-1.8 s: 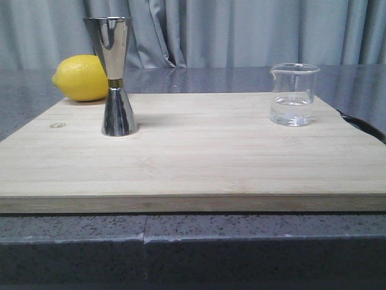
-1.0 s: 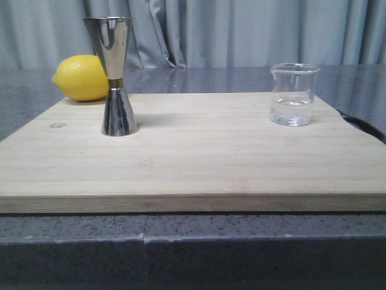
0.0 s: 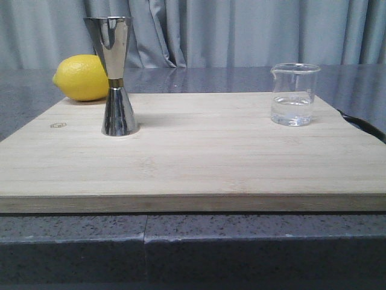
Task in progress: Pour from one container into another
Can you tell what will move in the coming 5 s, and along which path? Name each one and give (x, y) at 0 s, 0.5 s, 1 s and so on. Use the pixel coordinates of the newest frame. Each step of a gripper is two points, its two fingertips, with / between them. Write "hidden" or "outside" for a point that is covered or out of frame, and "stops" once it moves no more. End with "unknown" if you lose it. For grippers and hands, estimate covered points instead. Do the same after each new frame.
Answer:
robot's left gripper: outside outside outside outside outside outside outside outside/(12, 18) (70, 57)/(76, 57) (98, 88)/(103, 93) (127, 75)/(134, 82)

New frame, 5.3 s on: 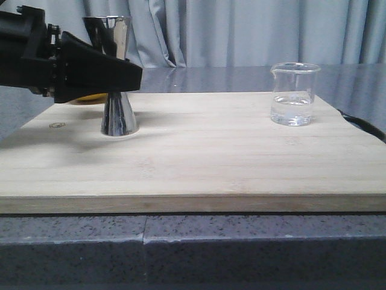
steel double-cone jigger: (114, 76) (117, 63) (119, 51) (121, 39) stops
robot's left gripper: (132, 70)/(138, 76) (135, 68)/(138, 71) (138, 41)/(142, 40) (140, 31)/(143, 30) stops
robot's right gripper: outside outside outside outside outside (303, 47)/(353, 39) (283, 84)/(331, 76) (256, 98)/(301, 89) (256, 106)/(292, 98) (260, 101)/(287, 95) (239, 1)/outside

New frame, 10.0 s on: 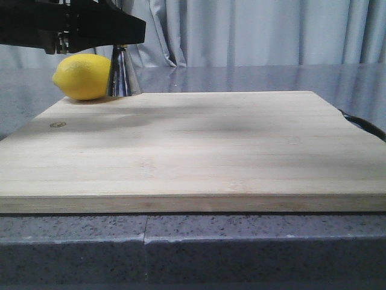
small glass beaker: hidden hidden hidden hidden hidden hidden hidden (327, 8) (297, 45) (289, 72) (286, 83)
robot's right gripper: outside outside outside outside outside outside outside (299, 12)/(327, 7) (270, 57)/(295, 53) (263, 87)/(286, 82) (260, 93)/(288, 87)

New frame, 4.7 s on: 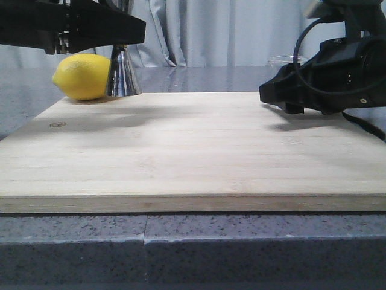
steel double-cone jigger: (120, 39) (120, 39) (120, 39) (120, 39) (120, 39) (138, 46) (151, 59) (157, 68) stops
robot's left gripper: (140, 32)/(143, 31) (140, 32)/(143, 31) (140, 32)/(143, 31) (140, 32)/(143, 31) (140, 32)/(143, 31) (160, 37)/(164, 37) (174, 54)/(178, 55) (178, 64)/(182, 65) (177, 65)/(183, 66) (175, 64)/(185, 65) (138, 45)/(146, 54)
robot's right gripper: (262, 92)/(286, 87) (261, 100)/(295, 94) (310, 109)/(351, 102) (373, 63)/outside (377, 58)/outside (377, 58)/outside (378, 58)/outside (378, 58)/outside (379, 58)/outside (376, 54)/outside (381, 57)/outside

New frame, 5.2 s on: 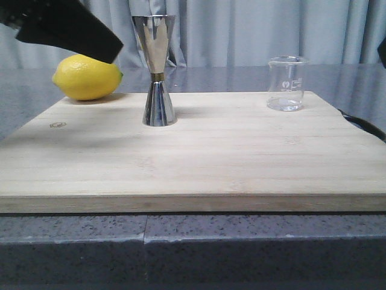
robot's left gripper: (100, 33)/(110, 42) outside outside outside outside outside outside outside stops

